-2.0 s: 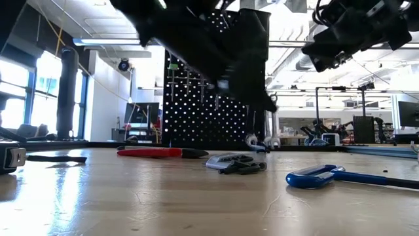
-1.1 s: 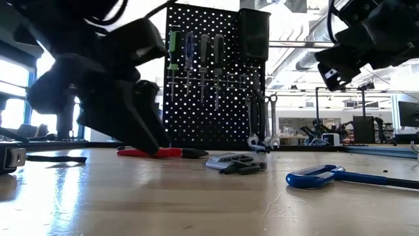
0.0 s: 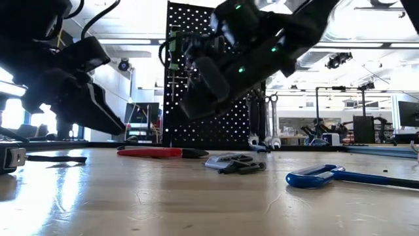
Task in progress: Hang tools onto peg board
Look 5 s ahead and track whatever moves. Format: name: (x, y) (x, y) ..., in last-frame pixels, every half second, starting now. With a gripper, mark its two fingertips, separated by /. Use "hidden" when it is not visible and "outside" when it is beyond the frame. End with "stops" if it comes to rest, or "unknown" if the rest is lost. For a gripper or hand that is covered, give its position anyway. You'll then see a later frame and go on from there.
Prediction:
red utility knife: (150, 153) (151, 153) (152, 153) (152, 153) (150, 151) (171, 141) (183, 120) (197, 119) (222, 90) (250, 30) (253, 10)
silver torpedo level: (163, 151) (163, 151) (156, 147) (149, 152) stops
robot's left gripper: (126, 122)/(122, 125) (124, 124)/(120, 127) (125, 127)/(121, 130) (127, 126)/(123, 129) (133, 125)/(130, 127) (147, 115)/(138, 108) (175, 101)/(167, 90) (196, 127)/(193, 126) (220, 100)/(220, 100) (254, 39)/(255, 38) (266, 0)/outside
robot's right gripper: (168, 118)/(172, 121) (159, 144)/(165, 145) (172, 169)/(177, 170) (188, 186)/(191, 185) (193, 182)/(193, 181) (212, 162)/(212, 161) (218, 123)/(217, 123) (234, 127)/(233, 126) (262, 85)/(257, 86) outside/(286, 5) outside

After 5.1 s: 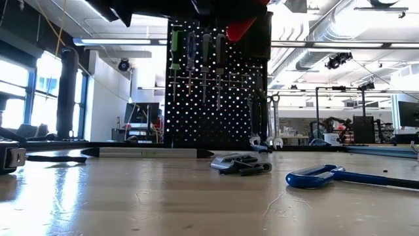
red utility knife: (252, 9) (243, 5) (241, 2) (243, 1) (243, 1) hidden (253, 3) (254, 7) (255, 10) hidden hidden
robot's left gripper: outside outside outside outside outside (255, 32)/(260, 30) (243, 57)/(244, 55) (223, 80)/(221, 78) (218, 81)/(217, 80) (217, 80)/(216, 78) (214, 84)/(212, 83)
robot's right gripper: outside outside outside outside outside outside outside outside/(243, 0) (248, 7)/(249, 9) (251, 9)/(253, 13) outside

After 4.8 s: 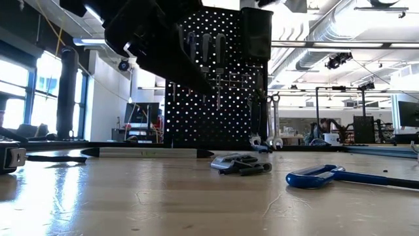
silver torpedo level: (147, 153) (147, 153) (147, 153) (147, 153) (147, 153) (147, 153) (147, 153) (147, 153) (153, 149) (167, 138) (178, 130)
robot's left gripper: (216, 82)/(214, 80) (214, 84)/(212, 83) (214, 84)/(212, 84) (206, 96)/(203, 99) (206, 101)/(203, 107) (196, 93)/(195, 97) (147, 107)/(145, 106) (133, 126)/(130, 127) (130, 141)/(124, 141) (137, 154)/(133, 157) (171, 121)/(168, 120)
robot's right gripper: (255, 2)/(258, 6) outside outside outside outside/(311, 15) (321, 34)/(310, 48) (334, 58)/(319, 71) (342, 53)/(324, 68) (334, 46)/(317, 61) (327, 47)/(313, 61) (306, 40)/(298, 54)

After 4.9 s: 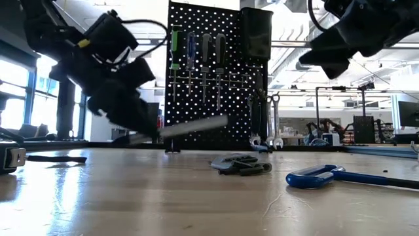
robot's left gripper: (163, 132)/(160, 131) (194, 32)/(189, 21) outside outside outside outside outside outside (230, 49)/(213, 25) (233, 84)/(220, 61) (234, 79)/(222, 53)
robot's right gripper: (311, 45)/(301, 59) outside/(293, 4) outside outside outside outside outside outside outside outside outside

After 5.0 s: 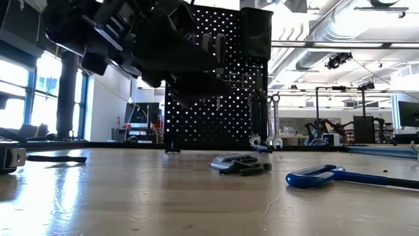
silver torpedo level: hidden (255, 3) (258, 4) (261, 5) stops
blue T-handle hex key: (354, 178) (354, 178) (354, 178) (354, 178) (354, 178) (354, 178) (354, 178) (354, 178) (354, 178) (351, 179) (323, 177)
gray hex key set: (240, 165) (240, 165) (240, 165) (240, 165) (240, 165) (240, 165) (240, 165) (240, 165) (240, 165) (240, 165) (229, 162)
robot's left gripper: (234, 79)/(222, 53) (229, 78)/(215, 51) (226, 88)/(212, 63) (225, 88)/(211, 62) (225, 88)/(212, 63) (226, 91)/(216, 70) (226, 92)/(216, 71) (223, 99)/(213, 78) (226, 98)/(216, 78) (268, 123)/(263, 104) (266, 161)/(266, 153)
robot's right gripper: outside outside outside outside outside outside outside (356, 28)/(340, 39) (348, 82)/(330, 89) (353, 160)/(331, 156) (298, 184)/(296, 183)

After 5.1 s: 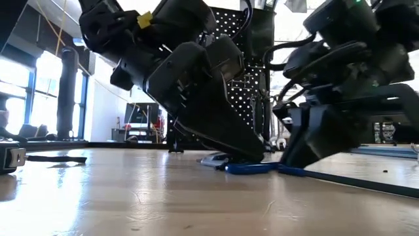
blue T-handle hex key: (316, 176) (309, 175) (310, 175) (312, 176) (315, 176) (318, 177) (310, 177) (303, 176) (302, 176) (301, 176) (293, 176)
gray hex key set: (227, 162) (206, 159) (199, 158) (199, 158) (201, 158) stops
robot's left gripper: (256, 168)/(256, 162) (228, 179)/(226, 180) (218, 175)/(218, 180) (224, 177)/(225, 179) (233, 155)/(233, 155) (241, 146)/(242, 149) (247, 153)/(250, 155) (253, 168)/(256, 170) (254, 168)/(255, 170) (251, 171)/(253, 172) (252, 172)/(252, 172)
robot's right gripper: (288, 181)/(288, 180) (268, 162)/(268, 162) (269, 126)/(269, 126) (303, 138)/(303, 138) (314, 149)/(314, 149) (316, 149)/(306, 148) (300, 178)/(291, 173) (282, 173)/(281, 172) (270, 140)/(270, 140) (301, 152)/(297, 151) (327, 161)/(317, 164)

